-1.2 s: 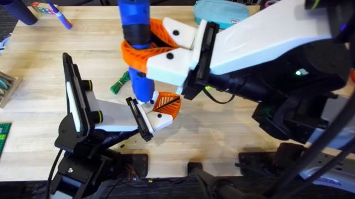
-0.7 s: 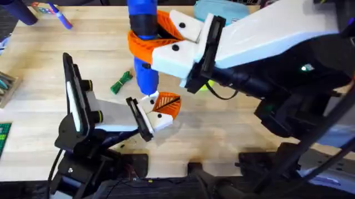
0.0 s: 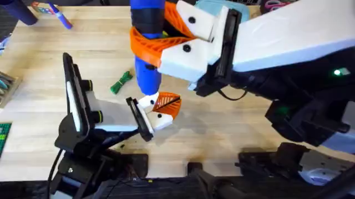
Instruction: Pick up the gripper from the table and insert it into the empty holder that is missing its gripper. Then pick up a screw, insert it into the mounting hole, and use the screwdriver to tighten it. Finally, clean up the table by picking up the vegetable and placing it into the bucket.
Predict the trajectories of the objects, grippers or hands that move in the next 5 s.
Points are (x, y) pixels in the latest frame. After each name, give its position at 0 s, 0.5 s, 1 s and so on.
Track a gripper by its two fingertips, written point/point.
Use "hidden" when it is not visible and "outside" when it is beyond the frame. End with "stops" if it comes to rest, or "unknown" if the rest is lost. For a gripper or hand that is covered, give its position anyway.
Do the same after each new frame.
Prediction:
blue electric screwdriver: (148, 31) (143, 43) (140, 47) (136, 43) (131, 34) (127, 41) (126, 43) (126, 44) stops
robot's right gripper: (134, 13)/(134, 12) (130, 30)/(130, 29) (127, 34)/(128, 33) (123, 28)/(124, 27) (112, 19)/(112, 18) (108, 33)/(109, 32) (106, 31)/(106, 30) (106, 33)/(107, 32) (108, 35)/(108, 34) stops

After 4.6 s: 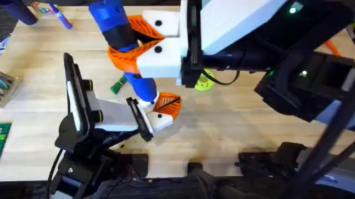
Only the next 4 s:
blue electric screwdriver: (127, 46) (128, 46) (130, 43) (132, 46) (135, 52) (136, 51) (141, 33) (157, 15) (170, 18)
robot's right gripper: (108, 36)/(108, 35) (110, 36)/(110, 35) (115, 32)/(116, 32) (121, 30)/(121, 29) (123, 46)/(123, 45) (124, 55)/(124, 54) outside outside outside

